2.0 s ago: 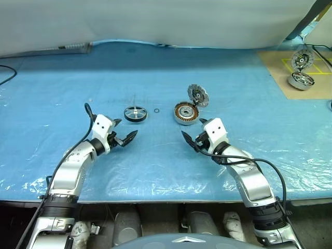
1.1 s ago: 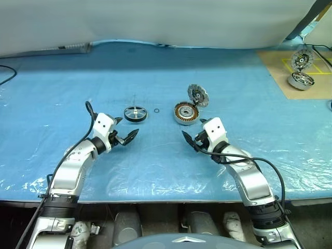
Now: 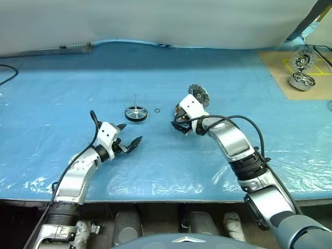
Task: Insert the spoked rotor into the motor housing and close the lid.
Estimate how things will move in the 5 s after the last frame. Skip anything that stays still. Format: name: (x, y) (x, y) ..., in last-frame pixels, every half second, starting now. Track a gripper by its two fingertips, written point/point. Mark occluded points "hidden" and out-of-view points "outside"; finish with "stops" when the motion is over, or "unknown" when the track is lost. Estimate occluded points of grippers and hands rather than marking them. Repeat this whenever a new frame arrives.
motor housing with lid: (190, 106) (189, 106) (188, 107) (174, 119) (175, 123) (174, 123) (176, 124) (178, 124) stops
small black ring washer: (157, 110) (156, 111) (156, 111) (156, 111) (157, 111) (157, 111) (159, 111) (161, 111) (162, 110) stops
spoked rotor: (136, 113) (134, 114) (134, 114) (134, 114) (136, 114) (136, 114) (138, 114) (140, 114) (142, 114) stops
left gripper: (127, 124)/(143, 136) (130, 123)/(145, 135) (128, 126)/(144, 137) (127, 125)/(144, 136) (127, 124)/(144, 136) (127, 122)/(143, 135) (139, 114)/(152, 125) (150, 106)/(162, 116) (158, 104)/(168, 113) (161, 107)/(170, 113) (163, 107)/(168, 111)
right gripper: (171, 122)/(183, 109) (170, 124)/(180, 112) (174, 120)/(180, 114) (164, 138)/(169, 129) (168, 144)/(174, 133) (165, 143)/(179, 129) (170, 142)/(183, 128) (174, 142)/(186, 128) stops

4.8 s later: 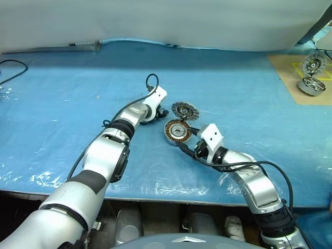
small black ring washer: (163, 110) (165, 107) (166, 101) (169, 112) (172, 123) (177, 128) stops
left gripper: (163, 109)/(169, 113) (163, 105)/(167, 108) (164, 99)/(167, 102) (168, 109)/(170, 113) (171, 118)/(172, 124) (175, 120)/(179, 130) (175, 116)/(180, 132) (168, 114)/(172, 125) (156, 128)/(158, 130) (153, 134)/(155, 136) (154, 134)/(156, 137)
right gripper: (175, 141)/(187, 128) (175, 141)/(186, 126) (176, 141)/(187, 127) (181, 143)/(194, 131) (187, 146)/(200, 136) (187, 147)/(201, 136) (187, 148)/(200, 136) (190, 141)/(200, 132) (181, 130)/(184, 127) (177, 128)/(179, 125) (175, 128)/(176, 125)

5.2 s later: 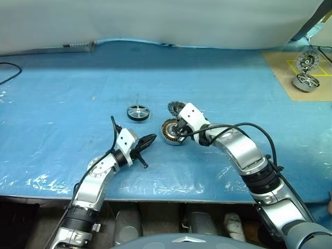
left gripper: (156, 134)/(157, 136) (156, 133)/(157, 135) (157, 135)/(158, 137) (156, 136)/(157, 138) (156, 136)/(157, 139) (156, 137)/(157, 139) (156, 138)/(157, 140) (157, 139)/(158, 141) (157, 139)/(158, 141) (157, 139)/(158, 140) (131, 107)/(133, 109)
right gripper: (173, 129)/(175, 126) (174, 132)/(175, 130) (172, 130)/(174, 127) (171, 130)/(173, 128) (172, 132)/(173, 129) (174, 134)/(176, 131) (172, 132)/(173, 130) (173, 129)/(174, 127) (172, 131)/(174, 128) (170, 132)/(172, 130) (175, 135)/(176, 133)

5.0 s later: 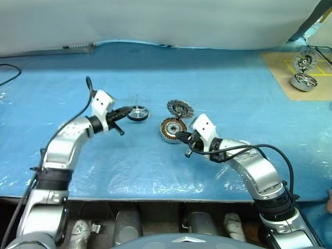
left gripper: (131, 107)/(133, 109) (128, 102)/(136, 109) (131, 101)/(140, 111) (135, 100)/(145, 113) (141, 94)/(147, 103) (141, 104)/(148, 113) (139, 104)/(146, 112) (136, 101)/(143, 109) (136, 101)/(143, 107) (139, 105)/(144, 109) (139, 106)/(144, 110)
right gripper: (175, 135)/(176, 133) (182, 134)/(184, 131) stops

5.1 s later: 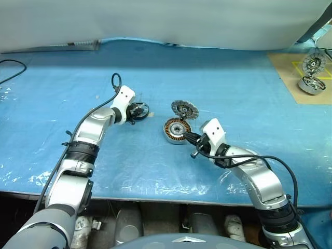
left gripper: (139, 106)/(144, 110) (137, 108)/(144, 116) (135, 107)/(143, 116) (137, 103)/(146, 110) (134, 101)/(144, 111) (131, 91)/(141, 104) (141, 98)/(137, 110) (139, 97)/(135, 110) (140, 98)/(137, 111) (140, 101)/(137, 112) (140, 103)/(137, 113)

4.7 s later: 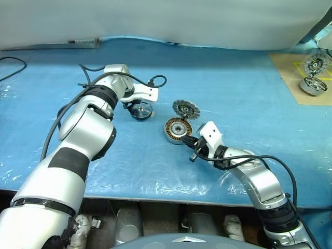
spoked rotor: (141, 110) (141, 110) (141, 109) (141, 109) (140, 114) (137, 118) (136, 120) (136, 120) (133, 114) (137, 114) (153, 117)
left gripper: (140, 102)/(136, 112) (140, 104)/(137, 113) (140, 105)/(137, 113) (142, 106)/(139, 114) (140, 110)/(138, 118) (139, 115)/(137, 122) (139, 117)/(137, 123) (139, 118)/(137, 122) (135, 110)/(134, 115) (137, 108)/(136, 115) (153, 111)/(151, 118)
right gripper: (181, 139)/(182, 136) (181, 138)/(183, 136) (182, 138)/(183, 135) (182, 138)/(184, 136) (183, 138)/(185, 135) (182, 137)/(184, 134) (182, 136)/(183, 134) (182, 136)/(183, 133) (181, 133)/(183, 130) (182, 132)/(184, 129) (187, 138)/(189, 136)

